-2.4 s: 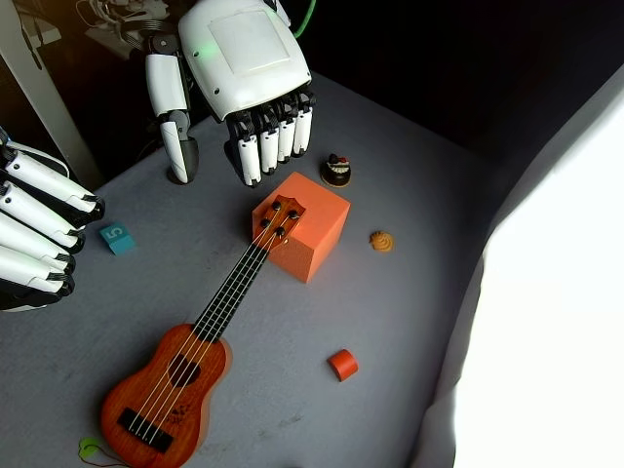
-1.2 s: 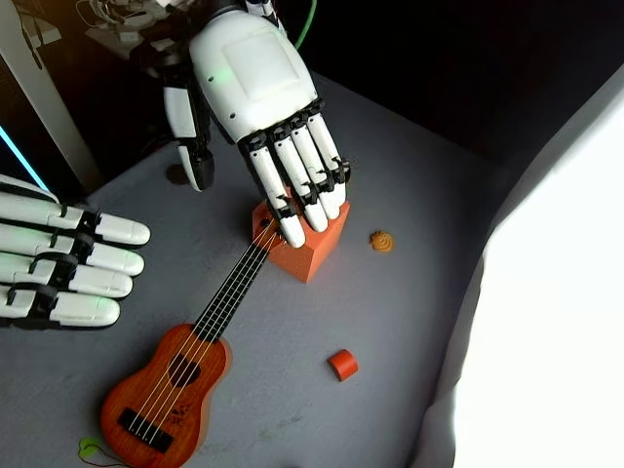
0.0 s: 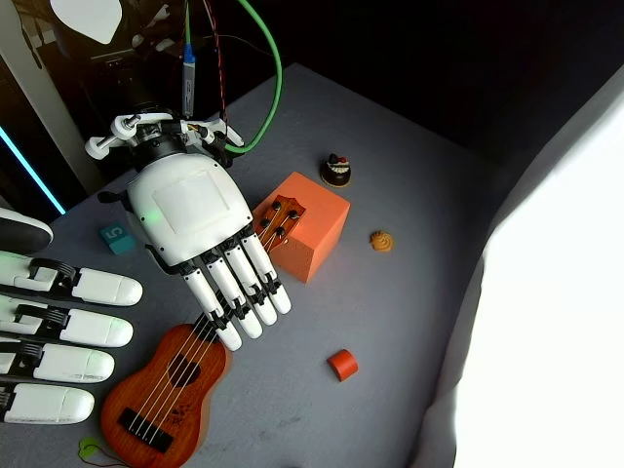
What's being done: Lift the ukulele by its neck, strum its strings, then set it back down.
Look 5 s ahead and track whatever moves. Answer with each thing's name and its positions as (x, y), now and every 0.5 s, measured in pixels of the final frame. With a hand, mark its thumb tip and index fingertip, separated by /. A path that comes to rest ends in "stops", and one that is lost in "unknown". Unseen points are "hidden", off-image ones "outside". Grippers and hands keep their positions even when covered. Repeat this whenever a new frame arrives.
brown wooden ukulele: (193, 349) (193, 349) (190, 345) (186, 339) (181, 333) (140, 304) (127, 269) (141, 265) (141, 254) (135, 250) (123, 254)
green pick on a red string: (89, 448) (89, 448) (89, 448) (89, 448) (89, 448) (83, 445) hidden (63, 366) (68, 363) stops
left robot hand: (51, 236)/(141, 292) (53, 236)/(144, 291) (54, 236)/(145, 289) (54, 235)/(146, 288) (55, 235)/(146, 287) (38, 265)/(129, 323) (12, 265)/(113, 303) (29, 216)/(102, 230) (26, 237)/(94, 239) (33, 247)/(99, 242) (46, 244)/(112, 236)
right robot hand: (170, 271)/(236, 349) (189, 279)/(259, 354) (191, 284)/(255, 351) (189, 287)/(244, 345) (187, 291)/(232, 340) (166, 271)/(195, 301) (168, 249)/(185, 274) (177, 238)/(196, 263) (169, 228)/(188, 250) (161, 224)/(180, 244) (151, 226)/(171, 247)

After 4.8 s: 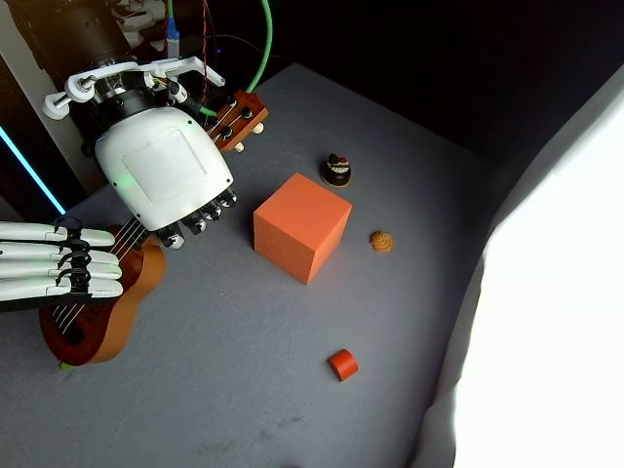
brown wooden ukulele: (127, 254) (120, 251) (120, 251) (117, 259) (119, 269) (133, 274) (140, 272) (141, 283) (142, 294) (141, 307) (146, 316)
left robot hand: (47, 246)/(114, 239) (44, 235)/(109, 226) (43, 227)/(108, 219) (42, 228)/(112, 223) (27, 232)/(115, 239) (11, 246)/(117, 267) (18, 240)/(121, 254) (28, 232)/(122, 239) (39, 224)/(124, 225) stops
right robot hand: (156, 226)/(175, 247) (152, 225)/(172, 246) (156, 226)/(177, 247) (152, 231)/(174, 254) (151, 240)/(172, 263) (160, 246)/(180, 269) (162, 246)/(184, 268) (152, 255)/(194, 273) (142, 265)/(204, 278) (134, 270)/(205, 293) (117, 260)/(214, 321)

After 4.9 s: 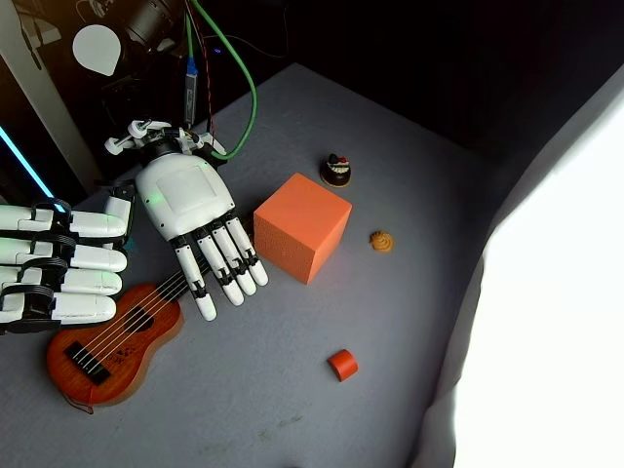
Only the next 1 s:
left robot hand: (41, 222)/(127, 226) (41, 219)/(126, 223) (23, 222)/(68, 248)
right robot hand: (118, 260)/(212, 320) (115, 256)/(221, 325) (154, 240)/(225, 242)

